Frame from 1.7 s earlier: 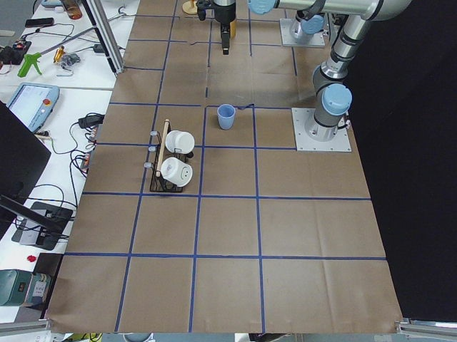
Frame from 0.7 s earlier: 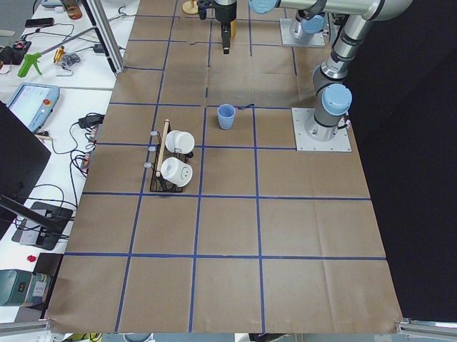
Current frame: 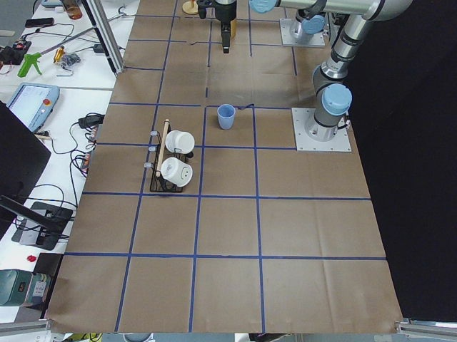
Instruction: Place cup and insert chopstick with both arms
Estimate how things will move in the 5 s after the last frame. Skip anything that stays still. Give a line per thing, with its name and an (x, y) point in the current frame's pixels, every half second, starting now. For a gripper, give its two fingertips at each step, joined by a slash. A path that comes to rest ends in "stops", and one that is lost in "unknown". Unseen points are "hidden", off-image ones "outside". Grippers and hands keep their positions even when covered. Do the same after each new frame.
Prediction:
light blue cup: (226, 117) (226, 117) (226, 117) (226, 117) (226, 117) (226, 117) (226, 117) (224, 111) (218, 98) (212, 85) (210, 73)
robot's left gripper: (226, 53)/(226, 39) (226, 53)/(226, 39) (226, 53)/(226, 39) (227, 54)/(227, 40) (224, 65)/(224, 51) (226, 92)/(225, 79) (229, 107)/(229, 95) (229, 110)/(229, 102) (224, 104)/(224, 103) (216, 88)/(216, 87) (206, 60)/(206, 59)
robot's right gripper: outside outside outside outside outside outside outside (218, 1)/outside (218, 7)/outside (217, 7)/(218, 0) (217, 4)/(217, 4)

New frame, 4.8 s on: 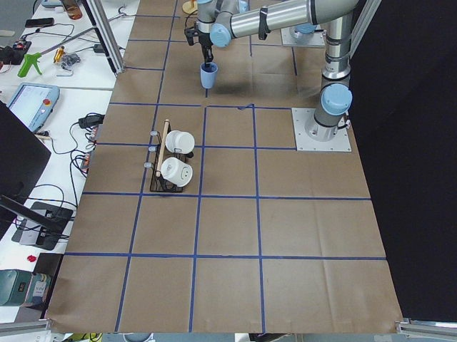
light blue cup: (208, 76) (212, 68) (214, 63) stops
pink chopstick: hidden hidden hidden hidden hidden hidden hidden (199, 29) (200, 39) (202, 44) (204, 49)
robot's left gripper: (208, 68)/(208, 67) (208, 55)/(208, 55) (212, 56)/(211, 56) (212, 54)/(208, 48) (214, 43)/(211, 31) (217, 42)/(218, 30) (218, 45)/(219, 33) (221, 48)/(222, 34) stops
robot's right gripper: (217, 5)/(217, 4) (216, 1)/(216, 1) outside outside outside outside outside (183, 14)/(183, 14) (185, 25)/(185, 25) (188, 32)/(188, 32) (187, 35)/(190, 29)

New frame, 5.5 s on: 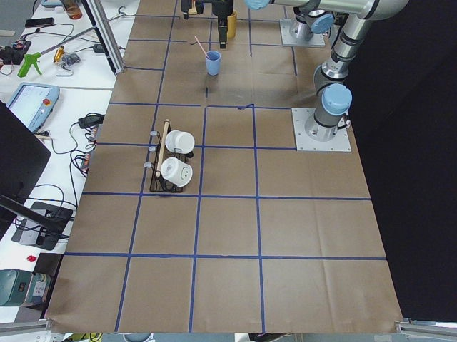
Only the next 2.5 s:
robot's right gripper: (188, 19)/(191, 9) outside outside outside stops

